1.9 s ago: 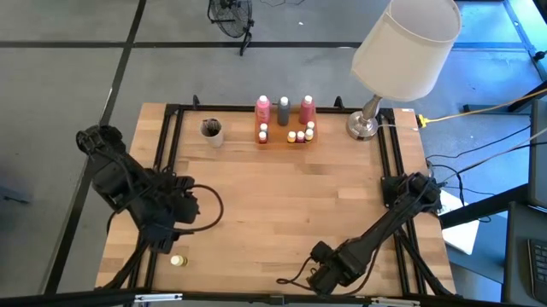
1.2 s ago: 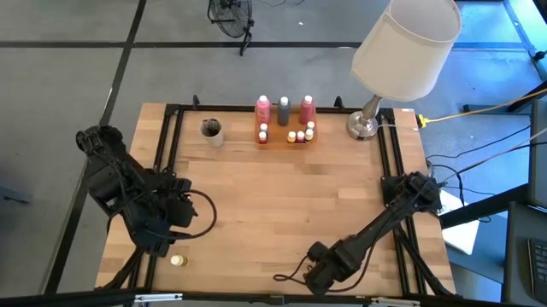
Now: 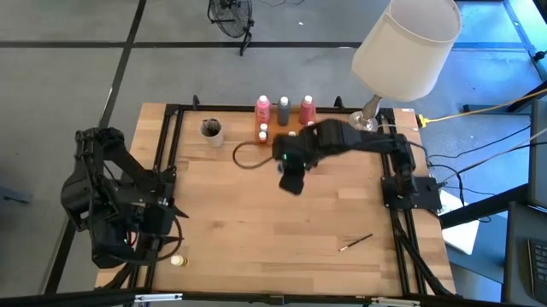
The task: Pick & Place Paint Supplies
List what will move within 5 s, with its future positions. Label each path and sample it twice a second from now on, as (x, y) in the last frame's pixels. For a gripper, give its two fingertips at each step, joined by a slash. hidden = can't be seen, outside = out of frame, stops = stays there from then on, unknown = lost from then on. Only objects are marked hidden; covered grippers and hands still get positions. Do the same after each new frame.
robot's left gripper: (188, 219)/(183, 238) (201, 197)/(202, 216) (208, 182)/(212, 200) (211, 177)/(217, 194) (212, 178)/(217, 195) (211, 180)/(217, 197) stops
robot's right gripper: (287, 174)/(291, 167) (297, 128)/(299, 121) (301, 129)/(302, 122) (285, 137)/(286, 130) (284, 140)/(285, 133) (282, 142)/(282, 135) (282, 142)/(281, 136) (283, 142)/(283, 136) (285, 144)/(285, 138) stops

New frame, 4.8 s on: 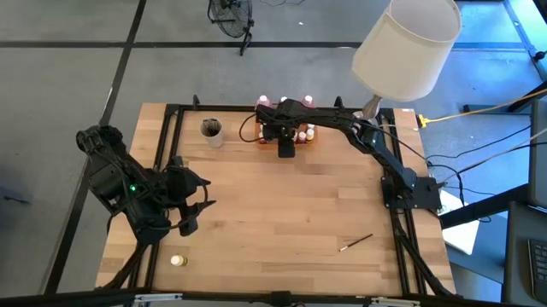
robot's left gripper: (211, 183)/(215, 201) (210, 184)/(215, 201) (210, 184)/(215, 202) (211, 184)/(215, 202) (211, 184)/(215, 202) (211, 184)/(215, 202) (209, 188)/(213, 206) (210, 188)/(212, 206) (209, 202)/(209, 221) (239, 232)/(240, 251) (248, 244)/(252, 264)
robot's right gripper: (286, 145)/(285, 138) (285, 147)/(285, 139) (285, 147)/(285, 139) (286, 147)/(286, 137) (286, 146)/(286, 135) (284, 143)/(284, 132) (287, 139)/(288, 127) (298, 187)/(298, 173) (324, 253)/(321, 236) (343, 254)/(337, 239) (351, 257)/(346, 244)

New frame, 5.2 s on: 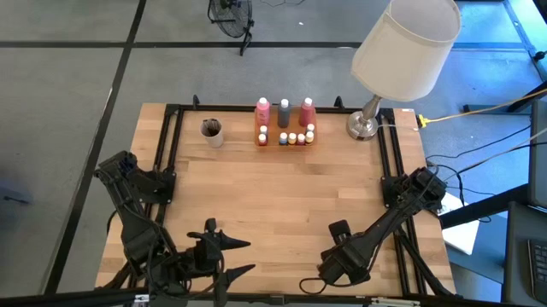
robot's right gripper: (351, 258)/(346, 245) (343, 259)/(337, 246) (342, 258)/(336, 246) (344, 258)/(338, 246) (344, 258)/(339, 245) (344, 255)/(341, 247) (343, 254)/(341, 249) (341, 252)/(340, 250) (339, 249)/(339, 249) (329, 235)/(329, 235) (290, 249)/(290, 249)

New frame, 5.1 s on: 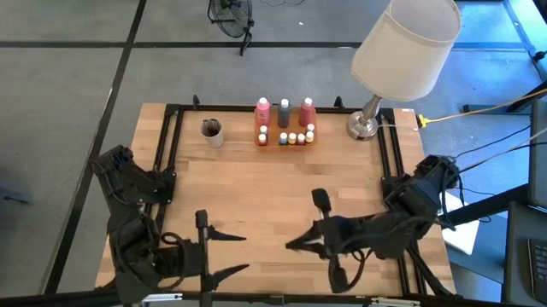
thin black paintbrush: (293, 249) (278, 228) (273, 225) (271, 226) (271, 229) (267, 227) (249, 196) (216, 151) (192, 131) (188, 129) (192, 127)
robot's left gripper: (246, 238)/(249, 263) (258, 226)/(261, 251) (272, 217)/(274, 240) (278, 219)/(279, 243) (279, 223)/(280, 234) (278, 232)/(278, 233) (254, 200)/(254, 201) (215, 136)/(216, 137) (188, 120)/(188, 121) (187, 123)/(188, 123) (231, 116)/(232, 117)
robot's right gripper: (287, 247)/(287, 247) (275, 226)/(275, 226) (271, 224)/(271, 224) (270, 224)/(270, 224) (270, 225)/(270, 225) (271, 233)/(271, 228) (288, 211)/(295, 193) (310, 187)/(320, 171) (311, 165)/(319, 150) (292, 165)/(297, 150) (271, 182)/(273, 167)

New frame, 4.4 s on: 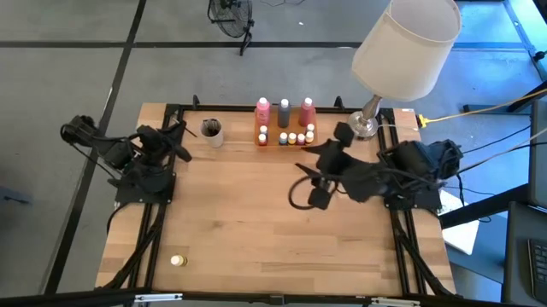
thin black paintbrush: (187, 130) (191, 127) (195, 125) (199, 124) (203, 124) hidden hidden (210, 127) stops
robot's left gripper: (185, 121)/(186, 122) (224, 127)/(225, 128) (216, 103)/(216, 103) (202, 111)/(203, 112) (204, 115)/(205, 116) (207, 112)/(208, 113) (209, 114)/(212, 115) (209, 110)/(216, 113) (221, 126)/(225, 133) (223, 171)/(222, 181) (200, 226)/(201, 235)
robot's right gripper: (297, 163)/(303, 149) (274, 179)/(276, 164) (274, 186)/(275, 171) (277, 186)/(278, 171) (277, 186)/(278, 172) (278, 189)/(279, 174) (279, 189)/(280, 174) (279, 189)/(280, 174) (278, 192)/(278, 177) (277, 223)/(276, 207) (283, 263)/(280, 246)

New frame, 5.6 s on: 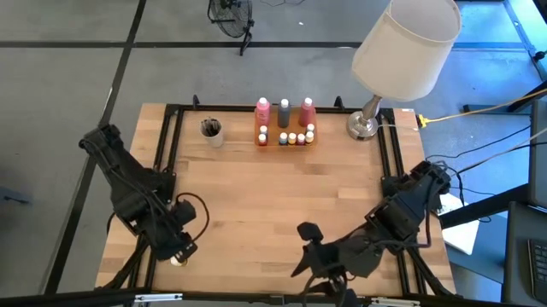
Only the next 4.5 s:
robot's left gripper: (183, 237)/(188, 244) (178, 245)/(189, 256) (166, 255)/(179, 264) (170, 258)/(182, 268) (171, 256)/(183, 265) (172, 257)/(183, 266) (174, 257)/(186, 266) (177, 259)/(185, 266) (176, 264)/(182, 270) (192, 255)/(198, 261)
robot's right gripper: (299, 294)/(292, 276) (305, 303)/(296, 286) (306, 303)/(297, 285) (306, 301)/(297, 284) (305, 305)/(296, 288) (305, 305)/(297, 289) (306, 305)/(297, 288) (306, 305)/(297, 288) outside/(299, 290) outside/(302, 292)

